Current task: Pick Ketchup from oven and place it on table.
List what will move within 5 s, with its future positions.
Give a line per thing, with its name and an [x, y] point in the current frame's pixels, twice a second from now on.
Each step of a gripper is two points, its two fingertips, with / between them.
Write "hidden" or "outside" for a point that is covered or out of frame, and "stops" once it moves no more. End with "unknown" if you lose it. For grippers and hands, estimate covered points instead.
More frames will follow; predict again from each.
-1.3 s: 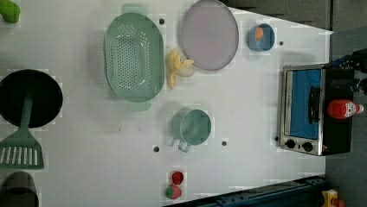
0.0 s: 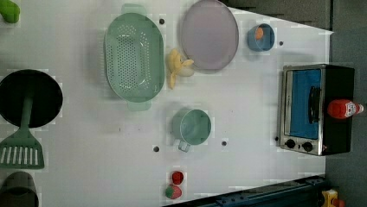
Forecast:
red ketchup bottle: [344, 109] [344, 109] [345, 111] [347, 109] [350, 107] [357, 106] [365, 90] [332, 71] [284, 87] [258, 95] [245, 98]
robot gripper: outside outside [345, 101]/[348, 124] [346, 99]/[349, 121] [348, 97]/[351, 119] [352, 98]/[353, 119] outside [317, 67]/[326, 85] [277, 87]/[286, 104] [249, 96]/[259, 111] [240, 94]/[252, 111]

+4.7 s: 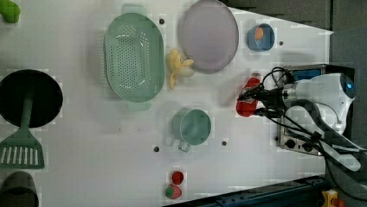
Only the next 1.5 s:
red ketchup bottle: [248, 97] [243, 99] stops
robot gripper: [238, 98]/[249, 113] [241, 91]/[255, 108] [270, 69]/[283, 90] [330, 63]/[342, 88]

